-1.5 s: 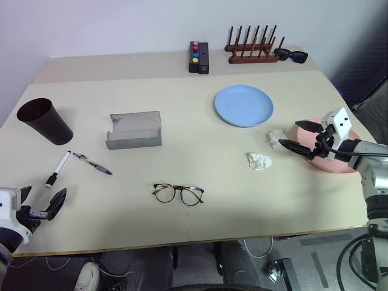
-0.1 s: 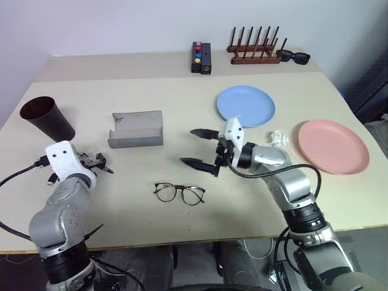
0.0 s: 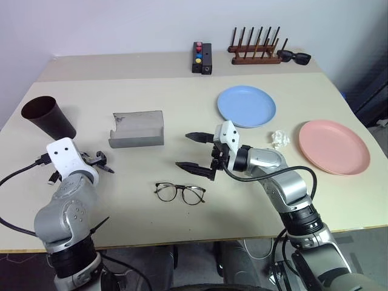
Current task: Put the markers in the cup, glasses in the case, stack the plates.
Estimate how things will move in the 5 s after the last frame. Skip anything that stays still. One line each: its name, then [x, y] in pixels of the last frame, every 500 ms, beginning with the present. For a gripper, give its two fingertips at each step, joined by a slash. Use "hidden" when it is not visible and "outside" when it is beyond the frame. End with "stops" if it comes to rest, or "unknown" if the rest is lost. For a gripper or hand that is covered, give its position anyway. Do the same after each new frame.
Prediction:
grey ballpoint pen: [93, 164] [95, 163] [96, 163] [91, 163] [40, 83] [15, 72] hidden hidden hidden [37, 118] [37, 118]
left gripper: [101, 156]/[78, 154] [96, 158]/[81, 155] [92, 159]/[84, 157] [84, 156]/[80, 153] [42, 78]/[36, 78] [20, 68]/[14, 69] [26, 73]/[12, 75] [39, 68]/[12, 73] [53, 64]/[12, 71] [59, 129]/[23, 131] [73, 172]/[44, 164]
right gripper: [175, 163]/[185, 135] [172, 165]/[183, 138] [170, 168]/[181, 141] [168, 169]/[179, 142] [162, 155]/[175, 129] [157, 149]/[171, 123] [156, 149]/[170, 122] [156, 150]/[170, 123] [156, 150]/[170, 124] [159, 155]/[172, 127] [156, 160]/[169, 132]

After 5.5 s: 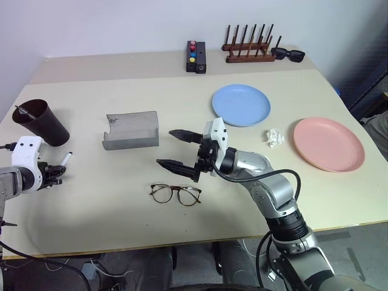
white marker with black cap: [59, 169] [42, 140] [22, 104] [10, 84] hidden hidden hidden hidden hidden hidden hidden
grey glasses case: [135, 130] [135, 130] [135, 130] [135, 130] [135, 130] [135, 130] [131, 131] [128, 133] [152, 148] [165, 154] [167, 151]
left gripper: [65, 169]/[56, 166] [46, 137]/[40, 137] [25, 100]/[19, 102] [15, 81]/[7, 84] [23, 85]/[5, 90] [56, 73]/[20, 78] [117, 133]/[98, 118] [128, 151]/[122, 143] [146, 168]/[142, 161] [158, 177]/[156, 166] [164, 177]/[165, 162]
right gripper: [156, 160]/[169, 132] [155, 161]/[168, 132] [153, 161]/[165, 132] [153, 160]/[165, 131] [153, 159]/[166, 131] [153, 159]/[166, 130] [155, 157]/[168, 129] [156, 156]/[170, 129] [162, 162]/[175, 134] [178, 169]/[188, 141] [192, 174]/[202, 147]

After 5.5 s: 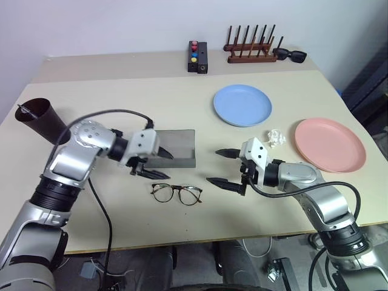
grey ballpoint pen: [37, 118] [40, 117] [44, 116] [46, 116] [46, 116] [46, 116] [46, 116] [46, 116] [46, 116] [46, 116] [38, 118]
grey glasses case: [169, 149] [171, 149] [172, 149] [172, 149] [172, 149] [173, 150] [172, 152] [172, 154] [173, 161] [173, 163] [170, 164]
round tortoiseshell eyeglasses: [178, 193] [179, 192] [180, 189] [175, 174] [169, 142] [170, 152] [172, 156] [173, 156] hidden hidden hidden
left gripper: [170, 178]/[173, 158] [177, 190]/[183, 175] [181, 193]/[183, 186] [178, 180]/[178, 175] [173, 147]/[172, 142] [175, 150]/[174, 143] [174, 126]/[172, 112] [164, 132]/[164, 129] [169, 152]/[169, 147] [175, 143]/[173, 139] [170, 158]/[169, 153]
right gripper: [206, 178]/[215, 152] [207, 180]/[216, 153] [207, 180]/[217, 154] [208, 179]/[218, 152] [209, 176]/[219, 150] [207, 178]/[218, 152] [205, 178]/[215, 152] [202, 178]/[213, 152] [203, 175]/[214, 149] [207, 157]/[220, 132] [235, 128]/[246, 118]

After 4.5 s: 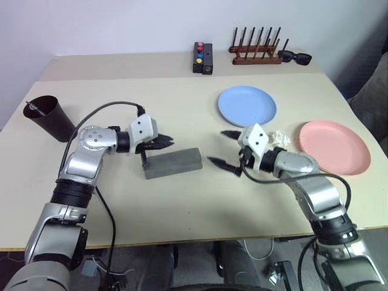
grey ballpoint pen: [46, 116] [38, 118] [38, 118] [48, 115] stops
blue plate: [244, 105] [244, 105] [244, 101] [295, 86] [340, 136] [339, 148] stops
crumpled white tissue: [278, 138] [278, 138] hidden [283, 139] [283, 139] [283, 139] [283, 139] [284, 139] [337, 134] [334, 151] [335, 152]
crumpled white tissue: hidden [259, 161] [259, 161] [264, 162] [264, 162] [264, 162] [264, 162] [264, 162] [264, 162] [264, 162] [269, 160]
left gripper: [175, 143]/[173, 139] [170, 158]/[169, 153] [172, 155]/[170, 151] [193, 155]/[192, 151] [213, 160]/[212, 156] [210, 158]/[209, 154] [206, 156]/[204, 152] [203, 153]/[201, 149] [207, 152]/[205, 148] [210, 152]/[209, 148] [208, 155]/[206, 150]
right gripper: [207, 157]/[220, 132] [235, 128]/[246, 118] [242, 123]/[246, 116] [289, 116]/[292, 110] [326, 164]/[330, 155] [300, 148]/[318, 127] [270, 143]/[289, 132] [280, 142]/[287, 135] [327, 136]/[339, 126] [293, 146]/[319, 128] [254, 167]/[270, 150]

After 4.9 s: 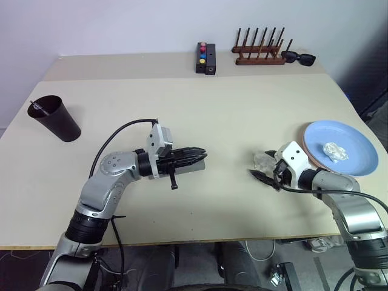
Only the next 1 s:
crumpled white tissue: [264, 162] [289, 152] [314, 141]
right gripper: [249, 170]/[264, 152] [277, 156]/[294, 143] [305, 142]/[324, 133]

